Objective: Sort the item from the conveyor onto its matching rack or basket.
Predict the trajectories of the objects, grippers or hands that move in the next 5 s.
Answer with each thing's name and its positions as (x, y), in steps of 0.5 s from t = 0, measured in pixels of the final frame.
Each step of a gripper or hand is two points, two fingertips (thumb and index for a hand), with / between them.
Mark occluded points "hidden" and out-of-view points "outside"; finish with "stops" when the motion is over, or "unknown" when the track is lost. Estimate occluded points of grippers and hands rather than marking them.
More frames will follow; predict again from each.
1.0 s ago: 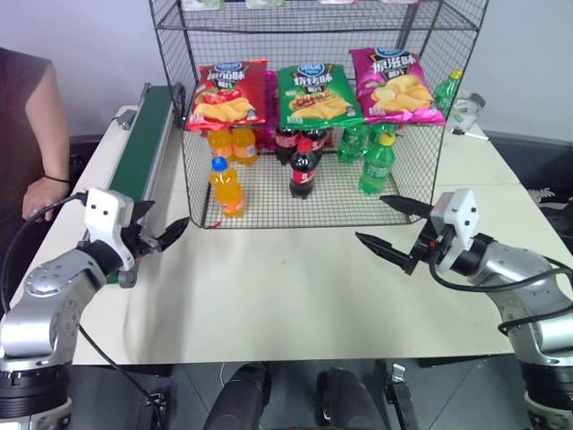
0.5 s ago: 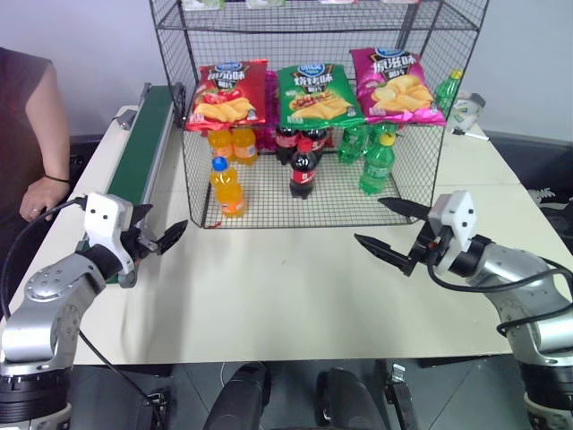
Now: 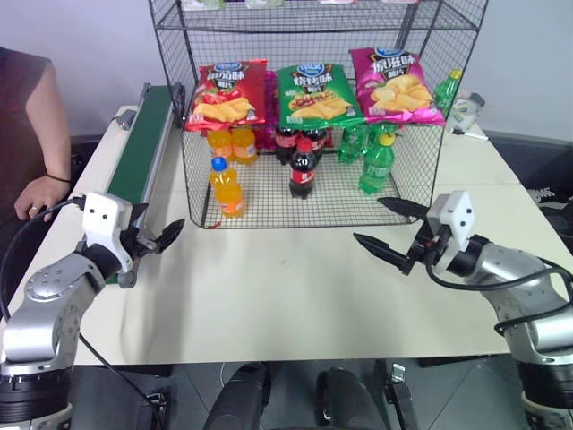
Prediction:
orange soda bottle with blue cap: (227, 189) (227, 189) (225, 189) (187, 162) (111, 77) (131, 76) (137, 87) (134, 102) (126, 118) (117, 138) (108, 157)
left gripper: (148, 204)/(184, 219) (142, 199)/(181, 213) (139, 205)/(177, 216) (135, 204)/(173, 214) (108, 192)/(150, 198) (76, 188)/(121, 186) (72, 195)/(116, 191) (67, 194)/(112, 191) (72, 198)/(116, 195) stops
right gripper: (376, 199)/(353, 233) (372, 193)/(348, 229) (370, 194)/(346, 229) (365, 195)/(343, 230) (360, 192)/(338, 227) (356, 192)/(334, 227) (352, 191)/(329, 226) (347, 196)/(325, 232) (344, 201)/(323, 237) (342, 204)/(322, 240) (341, 200)/(320, 236)
human hand: (47, 219)/(29, 219) (3, 190)/(0, 184) (212, 161)/(223, 172) (167, 125)/(182, 133) (81, 31)/(105, 36) (101, 44)/(122, 47) (76, 42)/(111, 41) (42, 176)/(23, 185) (43, 223)/(28, 226) (42, 233)/(28, 234) (39, 227)/(23, 227)

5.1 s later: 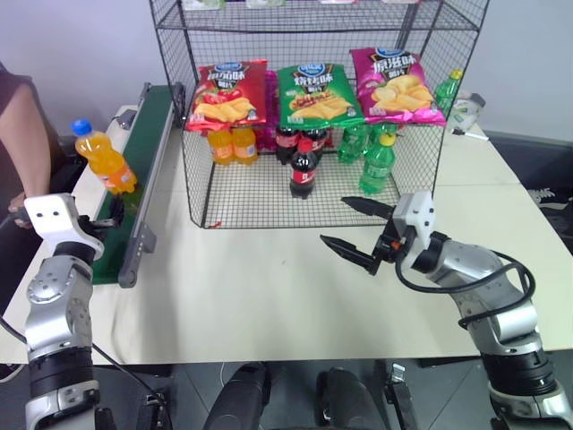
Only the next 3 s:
orange soda bottle with blue cap: (107, 161) (93, 186) (88, 201) (131, 187) (204, 173) (231, 180) (232, 183)
left gripper: (73, 198)/(118, 195) (69, 197)/(114, 194) (66, 193)/(109, 189) (106, 176)/(145, 174) (187, 162)/(219, 164) (215, 171)/(245, 170) (210, 172)/(250, 170)
right gripper: (340, 199)/(320, 235) (341, 199)/(320, 235) (341, 199)/(319, 235) (344, 198)/(322, 233) (353, 195)/(331, 230) (360, 195)/(337, 229) (362, 197)/(338, 231)

